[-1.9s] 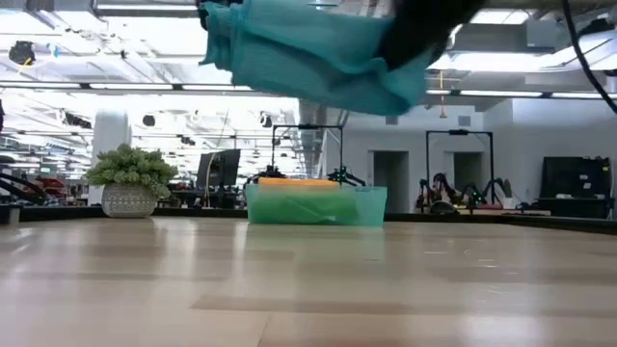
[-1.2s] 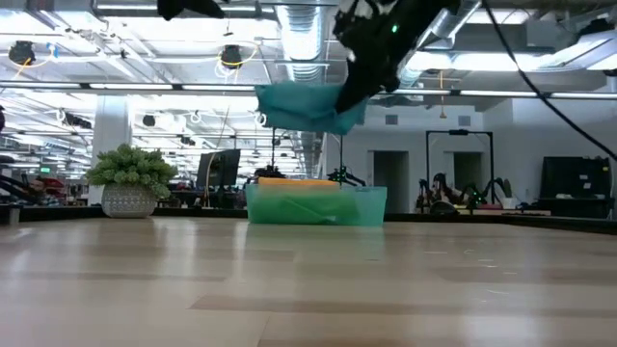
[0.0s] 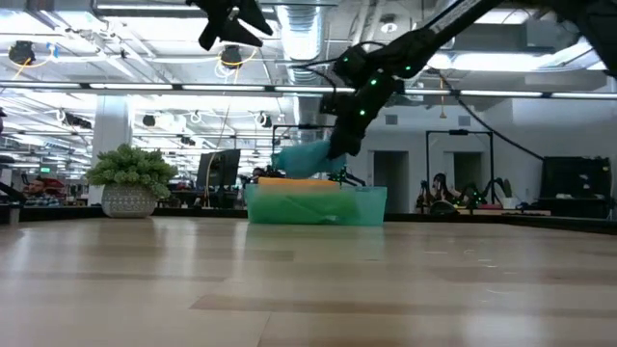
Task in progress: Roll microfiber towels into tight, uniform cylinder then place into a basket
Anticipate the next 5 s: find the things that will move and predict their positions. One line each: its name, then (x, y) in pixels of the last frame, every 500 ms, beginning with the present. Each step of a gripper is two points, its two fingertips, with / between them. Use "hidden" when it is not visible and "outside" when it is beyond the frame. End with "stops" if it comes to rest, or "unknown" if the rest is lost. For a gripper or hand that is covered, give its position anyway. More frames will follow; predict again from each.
teal microfiber towel: (308, 160) (308, 171) (308, 180) (308, 181) (308, 182) (308, 186) (308, 194) hidden hidden hidden hidden
robot's left gripper: (260, 41)/(269, 31) (262, 46)/(270, 36) (263, 45)/(271, 36) (264, 44)/(272, 34) (265, 44)/(272, 33) (264, 44)/(272, 33) (264, 44)/(272, 33) (264, 43)/(272, 33) (264, 43)/(272, 33) (264, 44)/(272, 34) (250, 20)/(255, 8)
robot's right gripper: (328, 152)/(329, 151) (319, 168)/(319, 166) (315, 178)/(314, 176) (316, 180)/(316, 178) (316, 181)/(315, 178) (317, 186)/(316, 178) (329, 168)/(329, 162) (316, 158)/(321, 159) (318, 174)/(322, 174) (320, 167)/(325, 168) (339, 112)/(343, 115)

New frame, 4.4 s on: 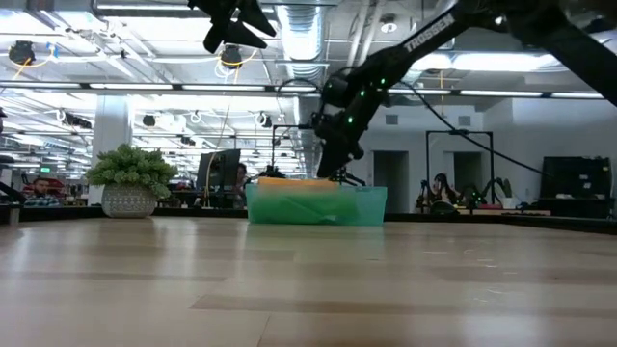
robot's left gripper: (265, 43)/(272, 33) (252, 25)/(257, 13) (227, 20)/(229, 9) (182, 26)/(182, 26) (165, 39)/(165, 39) (166, 58)/(166, 58) (166, 83)/(166, 83) (170, 89)/(170, 89) stops
robot's right gripper: (318, 176)/(323, 176) (337, 122)/(342, 124) (350, 99)/(353, 104) (360, 64)/(365, 71) (387, 19)/(392, 29) (425, 3)/(428, 14) (453, 20)/(453, 36) (488, 47)/(486, 64) (487, 83)/(487, 97) (475, 112)/(476, 123) (476, 113)/(477, 123)

